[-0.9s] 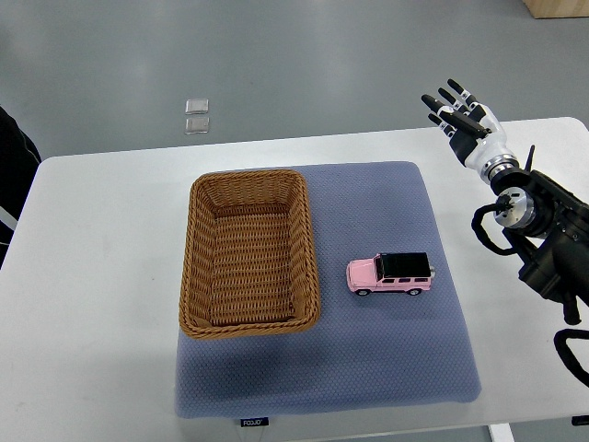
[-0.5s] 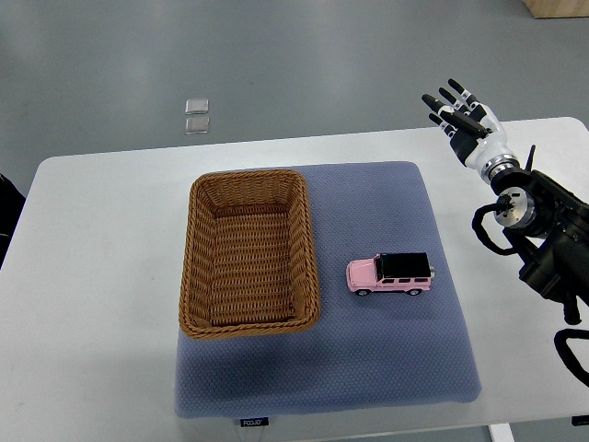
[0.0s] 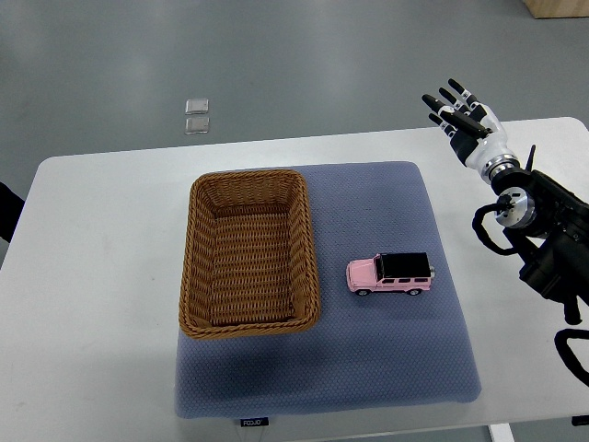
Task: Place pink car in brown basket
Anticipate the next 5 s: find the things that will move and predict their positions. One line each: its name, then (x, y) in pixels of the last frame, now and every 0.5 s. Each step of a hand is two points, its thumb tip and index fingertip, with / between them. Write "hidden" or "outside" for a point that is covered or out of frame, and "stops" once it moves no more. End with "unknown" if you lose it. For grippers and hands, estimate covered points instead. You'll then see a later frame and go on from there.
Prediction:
pink toy car with black roof: (390, 274) (390, 274) (390, 274) (390, 274) (390, 274) (390, 274) (390, 274) (391, 271) (393, 261) (395, 251) (380, 194)
black and white robot hand: (441, 113)/(450, 82) (418, 94)/(433, 58) (396, 75)/(417, 34) (382, 171)/(352, 116) (409, 243)/(350, 201) (424, 269)/(375, 227) (411, 283)/(378, 236) (409, 285)/(372, 245) (406, 271)/(373, 238) (403, 257)/(373, 231) (388, 198)/(359, 174)

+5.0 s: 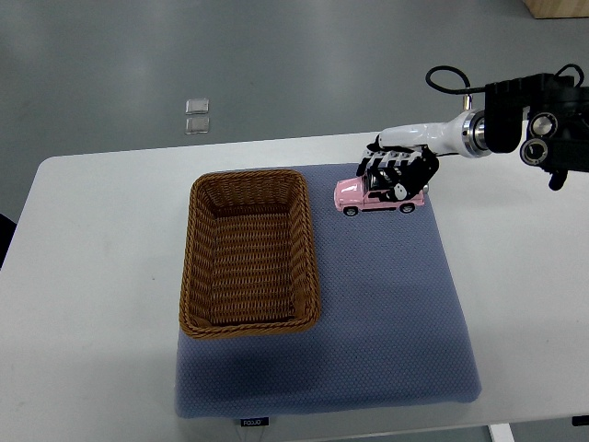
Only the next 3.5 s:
pink toy car with black roof: (380, 193) (305, 195) (272, 234) (257, 246) (253, 256) (251, 263) stops
black and white robot hand: (387, 197)/(359, 173) (311, 196)/(281, 173) (275, 235)/(250, 214) (259, 248)/(236, 227) (257, 234)/(228, 195) (277, 189)/(254, 136) (354, 91)/(365, 56) (458, 74)/(448, 52)

